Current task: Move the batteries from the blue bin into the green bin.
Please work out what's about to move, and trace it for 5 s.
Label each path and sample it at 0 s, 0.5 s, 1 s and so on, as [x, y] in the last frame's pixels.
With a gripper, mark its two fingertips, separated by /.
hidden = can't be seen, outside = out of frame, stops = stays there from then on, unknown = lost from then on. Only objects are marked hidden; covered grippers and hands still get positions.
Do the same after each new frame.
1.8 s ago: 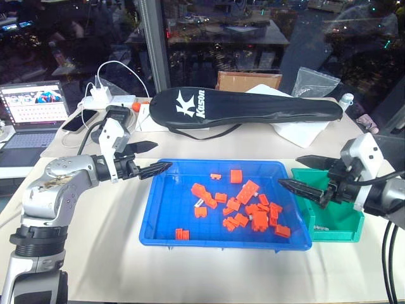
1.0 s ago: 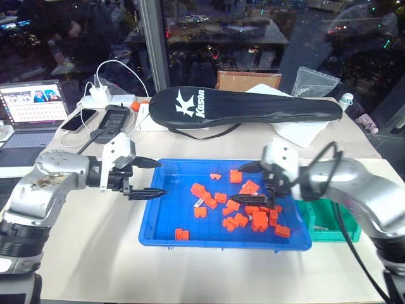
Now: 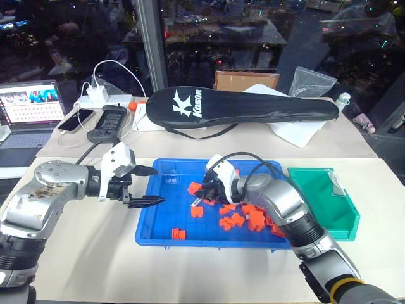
silver battery: [198, 201] [198, 201] [198, 201] [196, 201] [196, 201] [197, 200] hidden [342, 189] [318, 205] [319, 219] [320, 222]
stepped orange block: [201, 194] [188, 179] [186, 181] [184, 182] [185, 182] [187, 183] stops
small orange block: [197, 212] [197, 212] [197, 212] [196, 212] [204, 211] [214, 212] stops
small orange block: hidden [217, 196] [217, 196] hidden hidden hidden hidden [223, 191] stops
left gripper: [158, 172]/[165, 199] [159, 172]/[166, 199] [159, 173]/[166, 200] [166, 171]/[171, 199] [166, 172]/[171, 199] [173, 168]/[178, 195] [194, 153]/[199, 180] [206, 147]/[211, 175] [200, 154]/[204, 181] [194, 157]/[198, 184] [190, 159]/[195, 186]
right gripper: [202, 184]/[194, 193] [190, 172]/[182, 179] [196, 172]/[183, 187] [200, 189]/[188, 206] [194, 194]/[187, 210] [217, 190]/[210, 200] [277, 174]/[263, 185] [334, 178]/[316, 188] [336, 173]/[314, 187] [274, 173]/[257, 189] [255, 180]/[239, 193]

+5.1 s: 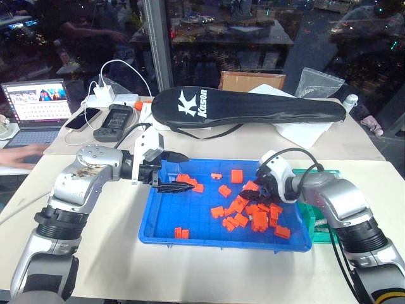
long orange block: [247, 192] [249, 194] [250, 195] [249, 195] [249, 196] [243, 194] [213, 190] [189, 196] [185, 201] stops
square orange block: [236, 206] [235, 206] [234, 207] [236, 208] [237, 208] [232, 209] [235, 206] [240, 201] [240, 198] stops
right gripper: [254, 181]/[239, 194] [263, 174]/[251, 194] [271, 167]/[264, 194] [256, 174]/[260, 195] [243, 179]/[255, 197] [243, 183]/[253, 195] [217, 181]/[221, 194] [228, 159]/[221, 179] [251, 170]/[242, 192] [246, 189]/[245, 202] [249, 190]/[245, 197]

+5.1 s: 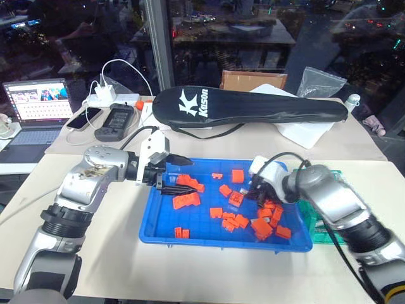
silver battery: [248, 194] [316, 182] [310, 203] hidden hidden hidden hidden hidden hidden hidden hidden
silver battery: [258, 220] [258, 220] [258, 220] [258, 220] [258, 220] [258, 220] [258, 220] [258, 220] [258, 220] [256, 220] [283, 208]
chunky orange block: [261, 228] [261, 228] [261, 228] [261, 228] [260, 229] [263, 228] [257, 202] [253, 189] [249, 178] stops
left gripper: [193, 163]/[197, 190] [206, 159]/[207, 187] [213, 152]/[213, 180] [206, 156]/[208, 184] [203, 159]/[205, 186] [202, 158]/[204, 186] [202, 159]/[204, 187] [202, 160]/[204, 188] [202, 160]/[204, 188] [201, 159]/[203, 187] [208, 154]/[209, 183]
right gripper: [250, 189]/[245, 196] [321, 180]/[314, 186] [333, 185]/[316, 199] [273, 199]/[259, 218] [255, 215]/[245, 236] [259, 219]/[253, 230] [259, 203]/[254, 220] [263, 204]/[259, 227] [262, 205]/[261, 234] [255, 212]/[255, 226] [282, 203]/[278, 211]

